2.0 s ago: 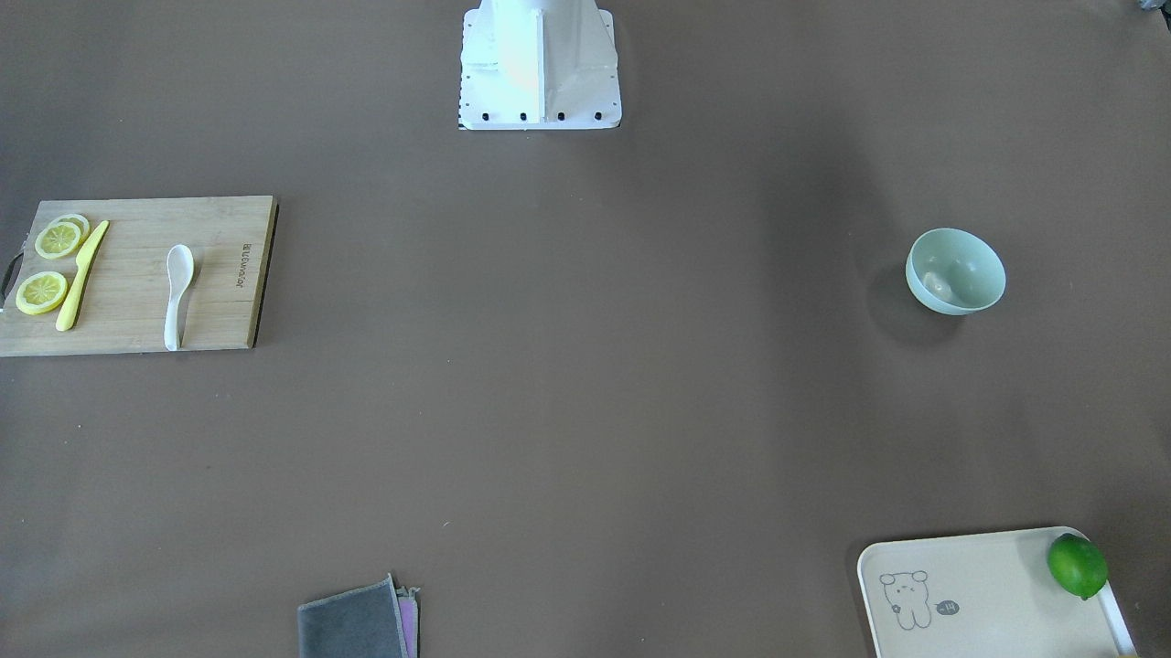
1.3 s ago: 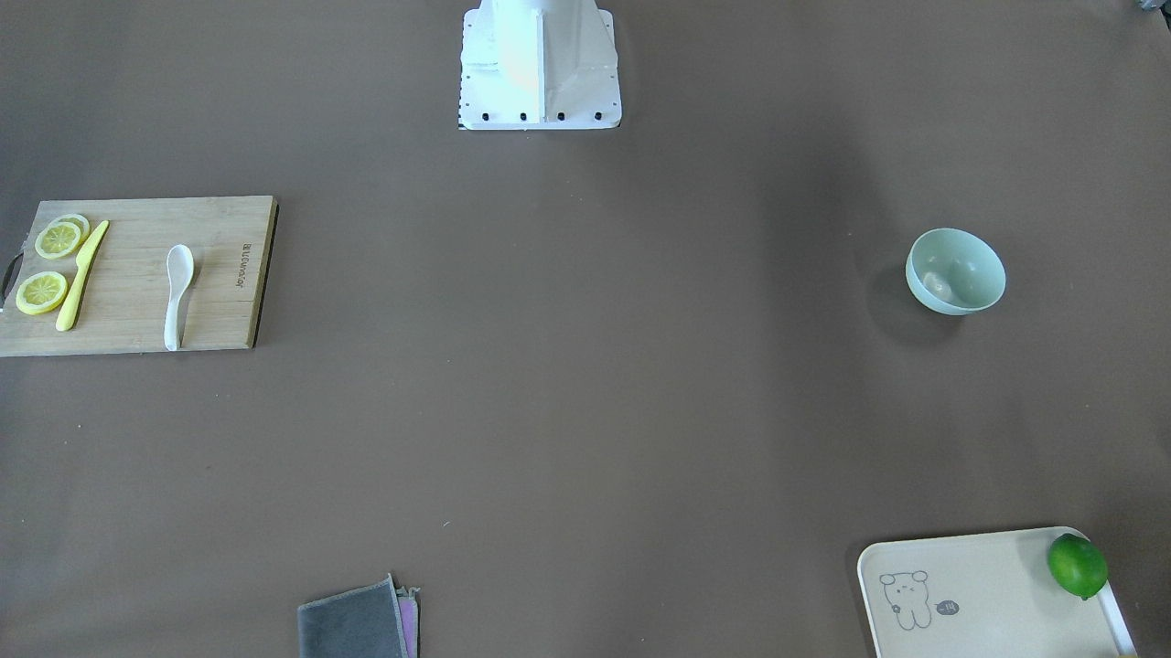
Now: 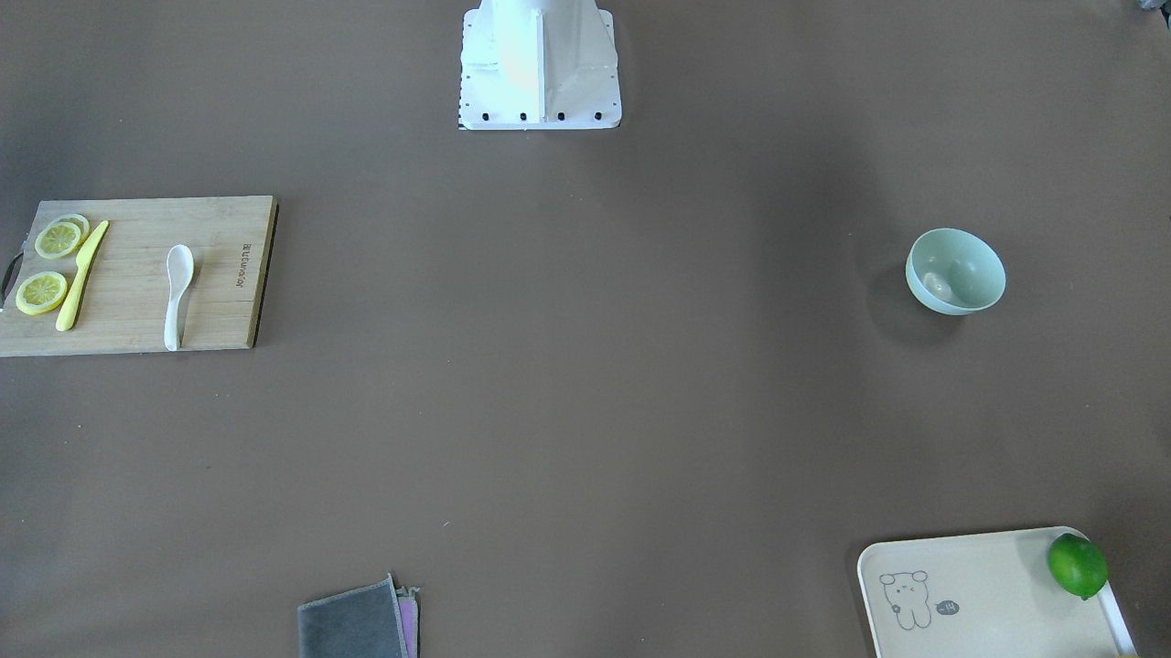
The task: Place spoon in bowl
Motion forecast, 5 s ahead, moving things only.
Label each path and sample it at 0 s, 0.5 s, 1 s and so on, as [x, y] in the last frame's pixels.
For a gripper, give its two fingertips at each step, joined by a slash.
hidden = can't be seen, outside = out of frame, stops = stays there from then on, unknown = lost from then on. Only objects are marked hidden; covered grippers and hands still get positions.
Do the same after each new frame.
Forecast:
pale green bowl: [955, 271] [955, 271] [955, 271] [955, 271] [955, 271] [955, 271] [948, 271] [924, 268] [846, 258] [724, 259] [602, 261]
robot's left gripper: outside outside [1162, 264]/[1093, 256] [1078, 283]/[1014, 275] [1030, 288]/[972, 276] [1022, 290]/[971, 279] [997, 285]/[985, 282] [982, 279]/[980, 278] [887, 266]/[884, 266] [712, 255]/[709, 255] [620, 261]/[617, 261]
robot's right gripper: outside outside outside outside outside outside outside outside [94, 256]/[22, 264] [182, 258]/[117, 262] [194, 281]/[137, 283]

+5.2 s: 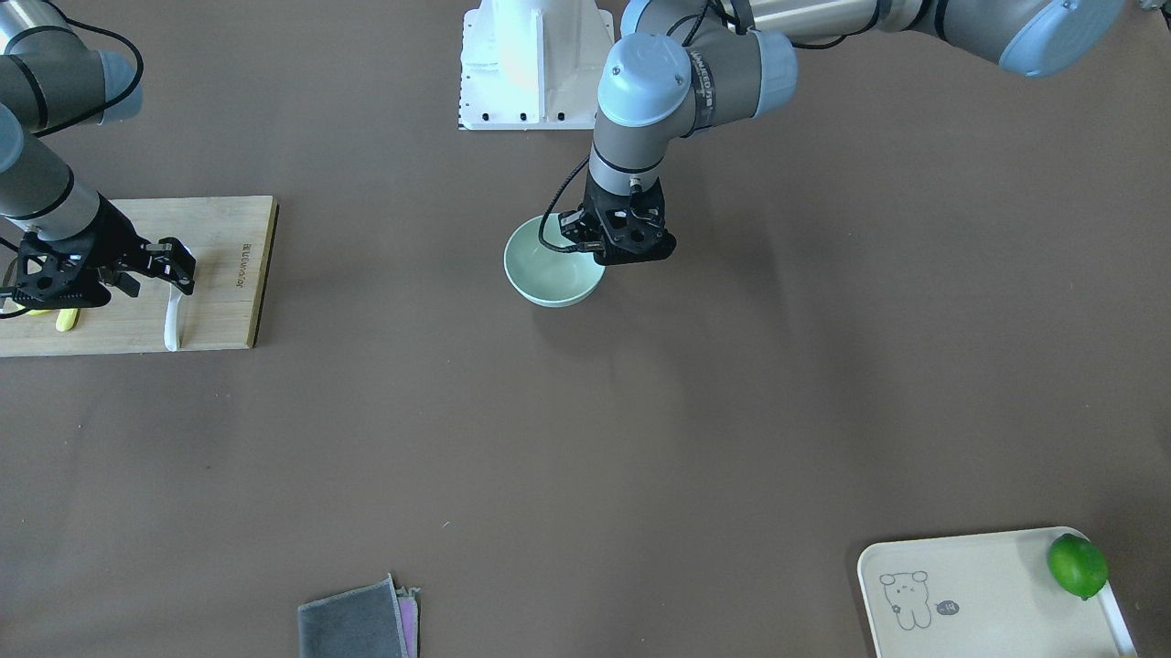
pale green bowl: [554, 261] [545, 257] [536, 253] stops
white ceramic spoon: [178, 292] [178, 292] [178, 292] [178, 292] [193, 290] [238, 283] [283, 276] [353, 272] [442, 270] [531, 269] [532, 270]
robot's left gripper: [605, 258]/[602, 258] [589, 256]/[587, 256] [583, 251]/[581, 251] [580, 247]/[578, 247] [581, 247]/[578, 247] [579, 245]/[577, 246] [619, 229]/[573, 230] [713, 223]/[647, 218] [773, 231]/[707, 224] [777, 235]/[711, 227] [836, 248]/[768, 239]
robot's right gripper: [193, 288]/[140, 290] [198, 299]/[152, 299] [198, 301]/[158, 301] [198, 300]/[165, 301] [204, 302]/[170, 302] [199, 301]/[186, 302] [244, 289]/[231, 289] [420, 268]/[409, 268] [524, 262]/[512, 261] [527, 277]/[493, 274] [398, 291]/[334, 290]

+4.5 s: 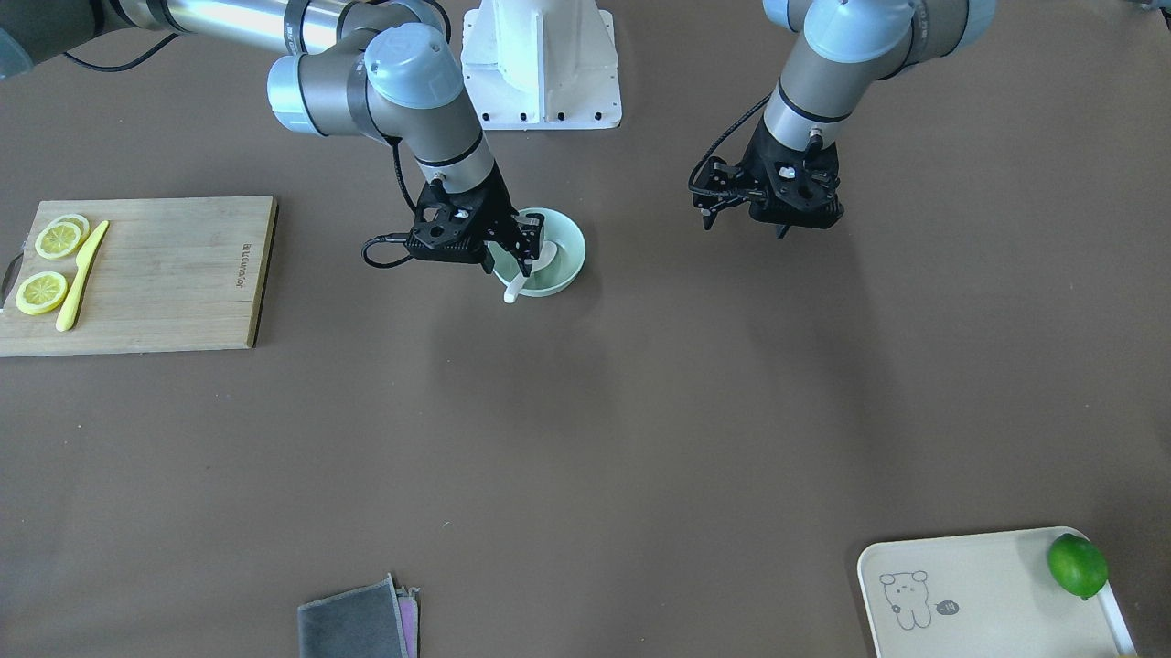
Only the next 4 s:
robot's left gripper: [777, 235]/[710, 227] [835, 248]/[766, 238] [987, 255]/[913, 242] [1118, 244]/[1041, 233] [1141, 232]/[1067, 224] [1146, 236]/[1071, 228] [1147, 236]/[1072, 228] [1152, 235]/[1077, 226] outside/[1097, 227]
robot's right gripper: [527, 277]/[494, 274] [402, 291]/[338, 289] [146, 277]/[76, 284] outside outside stops

